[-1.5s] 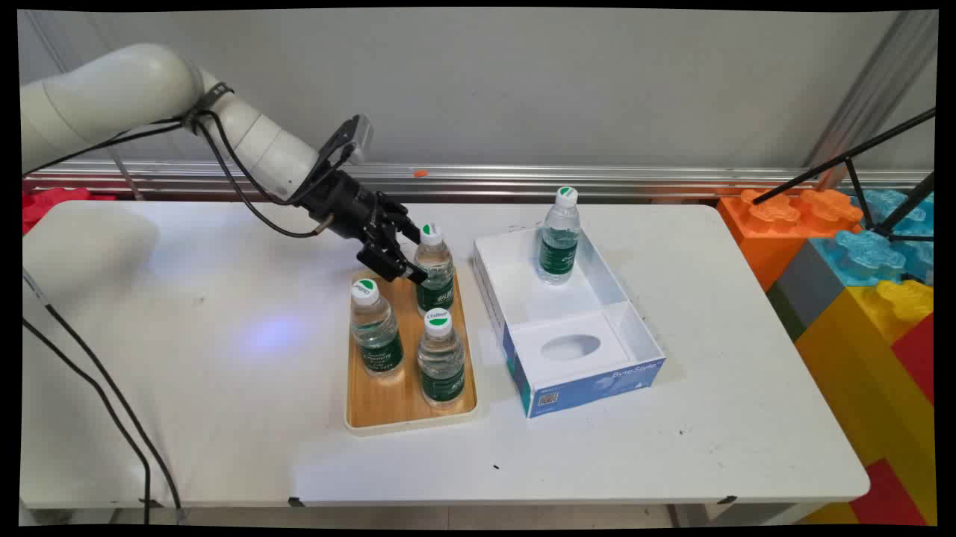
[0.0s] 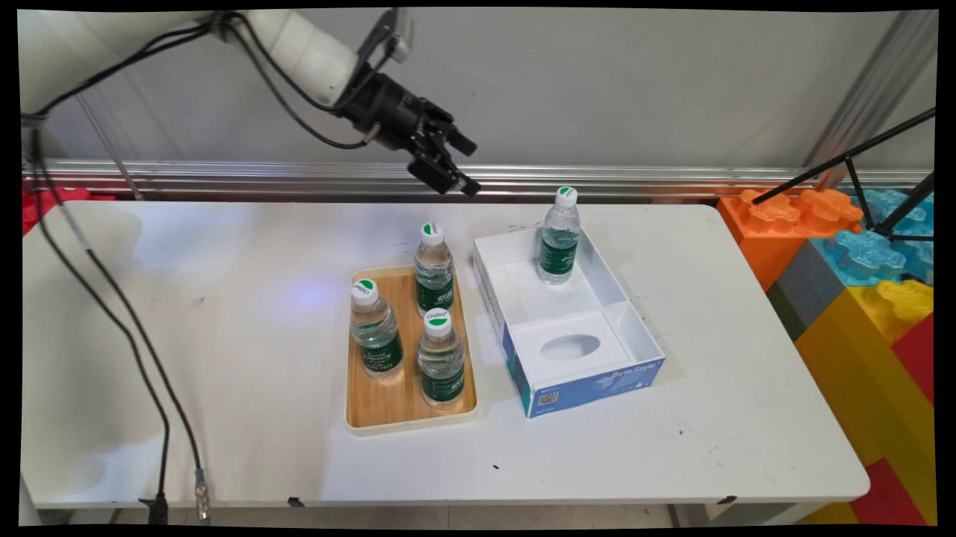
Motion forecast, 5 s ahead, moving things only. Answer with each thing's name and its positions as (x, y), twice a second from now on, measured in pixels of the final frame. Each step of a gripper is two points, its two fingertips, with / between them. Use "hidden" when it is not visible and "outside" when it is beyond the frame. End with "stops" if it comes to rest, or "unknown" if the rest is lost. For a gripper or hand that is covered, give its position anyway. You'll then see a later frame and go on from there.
water bottle with green label: (559, 240) (559, 240) (559, 240) (559, 240) (559, 240) (559, 240) (560, 236) (560, 218) (558, 196) (543, 145) (474, 107)
black robot gripper: (478, 191)/(475, 151) (494, 206)/(502, 164) (512, 222)/(521, 181) (534, 240)/(543, 200) (553, 245)/(560, 208) (566, 245)/(571, 211) (572, 238)/(572, 212) (573, 219)/(572, 194) (572, 196)/(570, 172) (561, 144)/(558, 118) (493, 104)/(490, 79)

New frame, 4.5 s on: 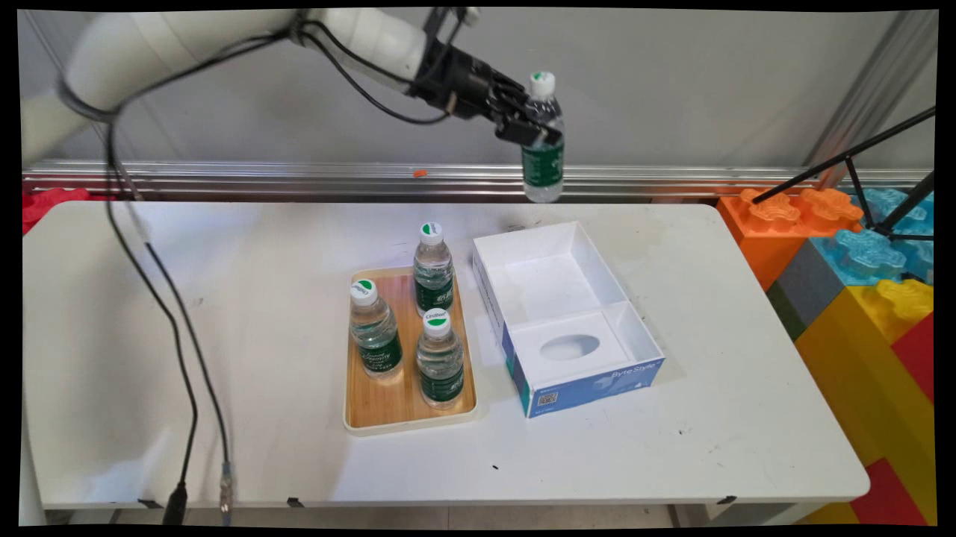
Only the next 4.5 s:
water bottle with green label: (542, 142) (469, 109) (397, 125) (366, 169) (358, 210) (365, 237) (374, 248) (377, 255) stops
black robot gripper: (560, 140)/(557, 115) (488, 105)/(485, 80) (415, 121)/(411, 94) (380, 168)/(378, 142) (369, 209)/(368, 184) (376, 237)/(375, 210) (385, 251)/(384, 224) (387, 259)/(385, 231) (385, 266)/(384, 231) (384, 270)/(382, 230)

